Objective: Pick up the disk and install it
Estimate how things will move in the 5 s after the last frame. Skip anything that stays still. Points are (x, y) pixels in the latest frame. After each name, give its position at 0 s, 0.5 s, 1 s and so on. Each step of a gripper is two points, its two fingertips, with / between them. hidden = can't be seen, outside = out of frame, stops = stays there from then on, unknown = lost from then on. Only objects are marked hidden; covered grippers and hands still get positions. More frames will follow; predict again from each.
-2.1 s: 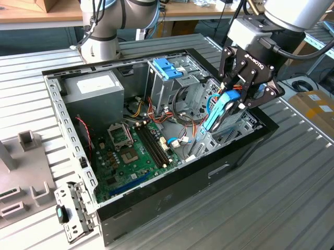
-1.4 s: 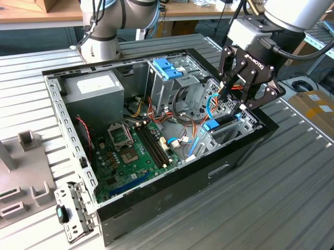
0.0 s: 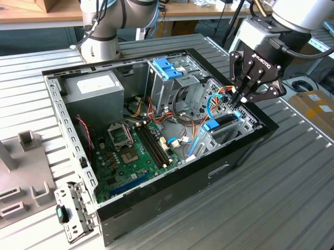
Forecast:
gripper: (228, 99)/(238, 110) (241, 102)/(241, 102) (241, 102)/(241, 102) (241, 102)/(241, 102) (241, 102)/(242, 103) (237, 97)/(246, 107) (237, 97)/(246, 107) (236, 96)/(248, 108) stops

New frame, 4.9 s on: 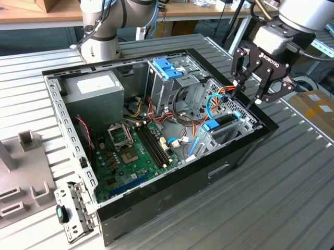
gripper: (236, 95)/(249, 106) (235, 96)/(250, 107) (235, 97)/(250, 107) (235, 98)/(251, 107) (235, 99)/(251, 107) (235, 99)/(251, 107) (235, 100)/(252, 107) (235, 100)/(252, 107) stops

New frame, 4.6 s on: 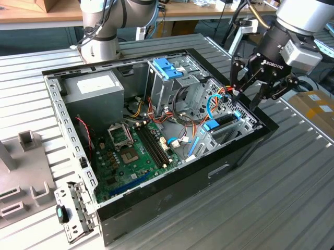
gripper: (236, 102)/(252, 106) (236, 102)/(253, 106) (239, 100)/(255, 104) (242, 99)/(257, 102) (244, 97)/(259, 100) (244, 96)/(259, 99) (242, 94)/(257, 97) (240, 92)/(255, 95) (241, 90)/(255, 93) stops

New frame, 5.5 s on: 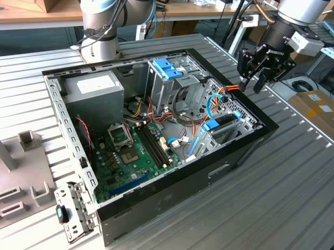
gripper: (243, 88)/(256, 89) (243, 87)/(257, 88) (243, 86)/(256, 87) (242, 86)/(255, 87) (240, 84)/(253, 85) (240, 85)/(253, 85) (239, 86)/(252, 86) (239, 86)/(252, 86) (240, 86)/(251, 86) (243, 86)/(247, 86) (243, 86)/(247, 86)

